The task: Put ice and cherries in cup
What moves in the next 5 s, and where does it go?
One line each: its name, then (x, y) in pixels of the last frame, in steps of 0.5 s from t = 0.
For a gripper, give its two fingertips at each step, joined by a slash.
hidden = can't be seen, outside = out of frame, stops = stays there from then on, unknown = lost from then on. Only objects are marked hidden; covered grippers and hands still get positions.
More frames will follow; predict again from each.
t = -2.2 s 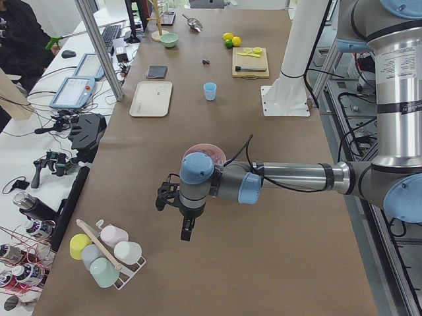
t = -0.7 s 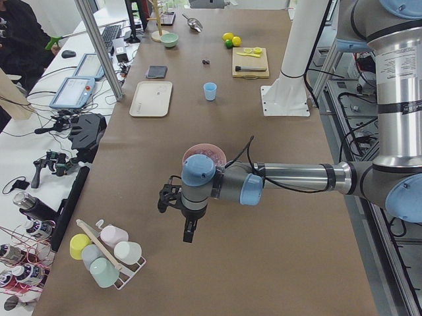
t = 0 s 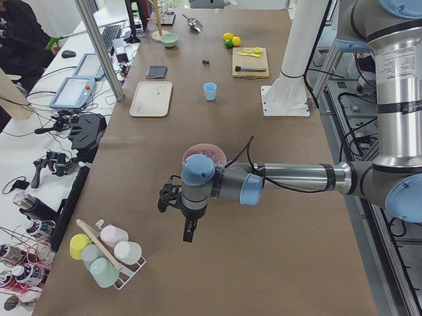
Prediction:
robot's left gripper: (189, 238)/(195, 215) (189, 238)/(195, 215) (186, 229)/(193, 206) (181, 196)/(192, 178) (178, 171)/(190, 155) (188, 155)/(198, 141) (194, 163)/(204, 150) (193, 170)/(203, 158) (194, 173)/(203, 161) (194, 174)/(202, 165) (194, 174)/(201, 165)

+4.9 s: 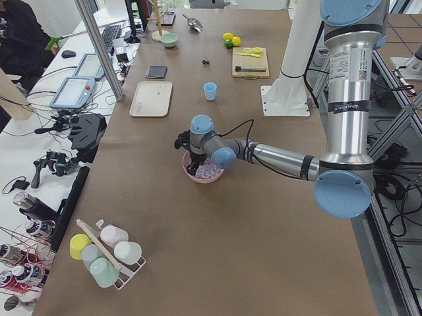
clear ice cube: (198, 171) (199, 171) (198, 159) (196, 140) (194, 123) hidden hidden hidden hidden hidden hidden
robot's left gripper: (194, 174)/(201, 165) (195, 173)/(200, 167) (197, 173)/(200, 169) (197, 162)/(200, 158) (192, 119)/(194, 115) (198, 90)/(199, 86) (205, 85)/(206, 81) (212, 85)/(212, 82) (211, 84)/(211, 81) (210, 87)/(211, 81) (210, 91)/(212, 78)

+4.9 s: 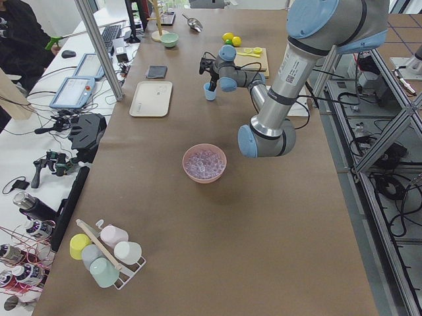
robot's left gripper: (210, 90)/(212, 78) (206, 97)/(207, 84) (201, 110)/(201, 98) (204, 130)/(206, 117) (204, 157)/(206, 142) (200, 167)/(202, 153) (197, 168)/(199, 154) (197, 169)/(200, 155) (199, 170)/(202, 156) stops

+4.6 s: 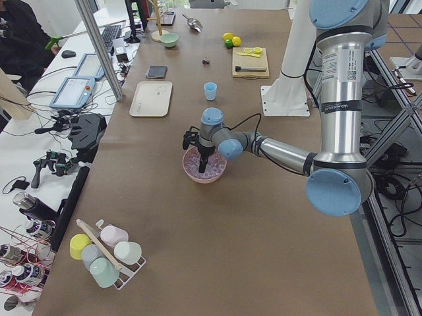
clear ice cube: (197, 164) (197, 164) (197, 164) (197, 164) (198, 160) (195, 146) (193, 128) (201, 96) (204, 85) (206, 81) (207, 79)
robot's left gripper: (201, 172)/(205, 158) (201, 170)/(204, 158) (200, 171)/(204, 159) (201, 170)/(204, 161) (203, 167)/(205, 160) (204, 161)/(206, 153) (193, 134)/(195, 126) (202, 98)/(202, 91) (212, 88)/(212, 81) (213, 85)/(212, 78) (210, 85)/(209, 78)

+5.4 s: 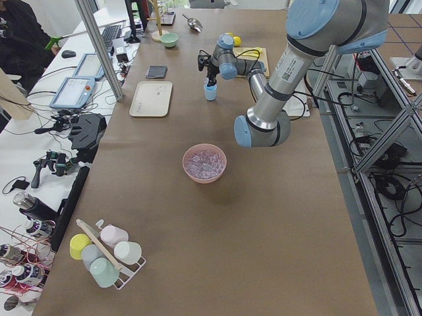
robot's left gripper: (209, 86)/(208, 80) (209, 90)/(208, 77) (201, 99)/(200, 87) (186, 98)/(187, 86) (175, 98)/(176, 85) (174, 111)/(174, 98) stops
robot's right gripper: (213, 3)/outside (213, 3)/outside (208, 7)/(208, 4) (204, 23)/(203, 19) (205, 43)/(203, 37) (207, 56)/(205, 49) (206, 63)/(204, 56) (207, 64)/(206, 57) (209, 64)/(208, 59) stops

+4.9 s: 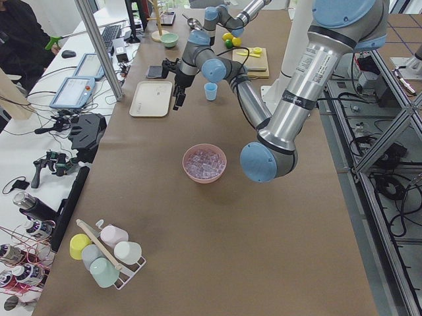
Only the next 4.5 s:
robot's left gripper: (175, 110)/(175, 98) (175, 111)/(175, 98) (175, 114)/(175, 102) (175, 116)/(174, 104) (175, 116)/(174, 103) (175, 116)/(174, 104) (174, 119)/(175, 107) (169, 148)/(172, 134) (162, 196)/(168, 176) (173, 224)/(176, 200)
robot's right gripper: (208, 62)/(208, 62) (204, 58)/(204, 58) (198, 64)/(198, 64) (208, 77)/(208, 77) (213, 83)/(213, 83) (214, 84)/(214, 83) (213, 75)/(212, 70) (203, 53)/(202, 47) (199, 28)/(196, 22) (208, 11)/(206, 5)

